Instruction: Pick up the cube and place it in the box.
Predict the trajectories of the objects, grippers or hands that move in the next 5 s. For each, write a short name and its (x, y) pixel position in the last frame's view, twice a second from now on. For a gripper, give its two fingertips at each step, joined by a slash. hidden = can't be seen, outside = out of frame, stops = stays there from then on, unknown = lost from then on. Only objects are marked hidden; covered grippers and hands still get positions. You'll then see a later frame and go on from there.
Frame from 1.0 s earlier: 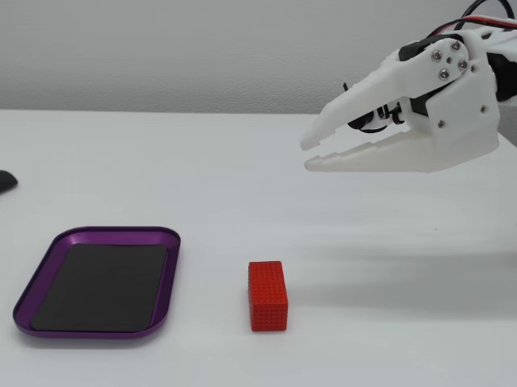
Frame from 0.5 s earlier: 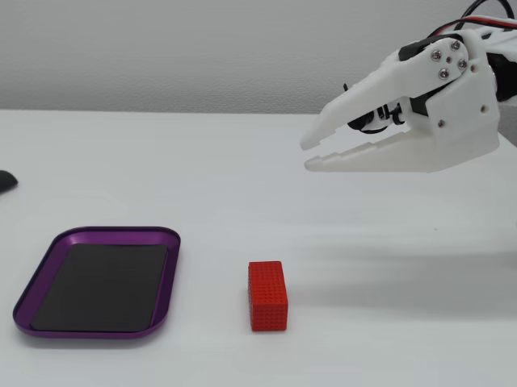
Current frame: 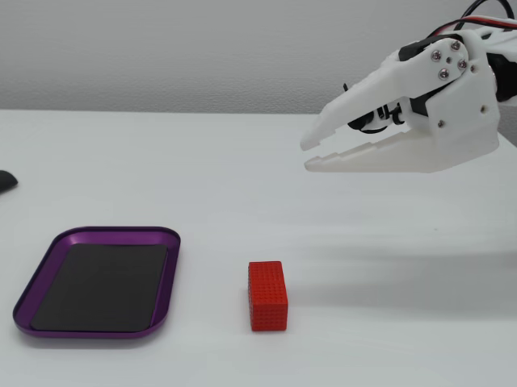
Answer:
red block: (267, 296) (267, 296) (267, 296) (267, 296) (267, 296) (267, 296) (268, 296) (269, 294) (270, 292) (248, 245) (188, 175)
white robot gripper: (303, 148)/(306, 165) (279, 130)/(293, 153) (219, 143)/(271, 183) (206, 205)/(294, 250) (222, 261)/(315, 296) (221, 254)/(303, 291) (231, 261)/(298, 288) (238, 270)/(297, 287) (244, 279)/(295, 285) (223, 235)/(272, 247) (165, 160)/(209, 190)

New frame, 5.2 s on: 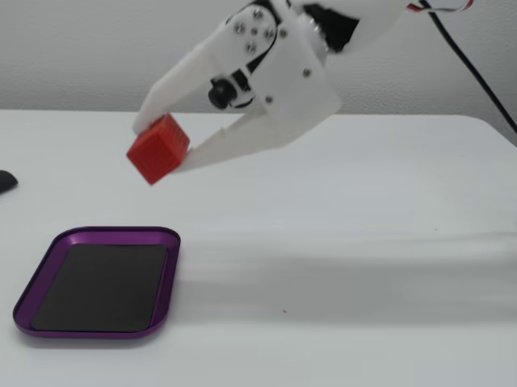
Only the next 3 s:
red block: (158, 148) (120, 243) (99, 269) (75, 275) stops
white robot gripper: (137, 131)/(177, 168) (99, 230)/(137, 256) (91, 203)/(134, 235) (73, 160)/(123, 198) outside outside (307, 161)/(313, 181)

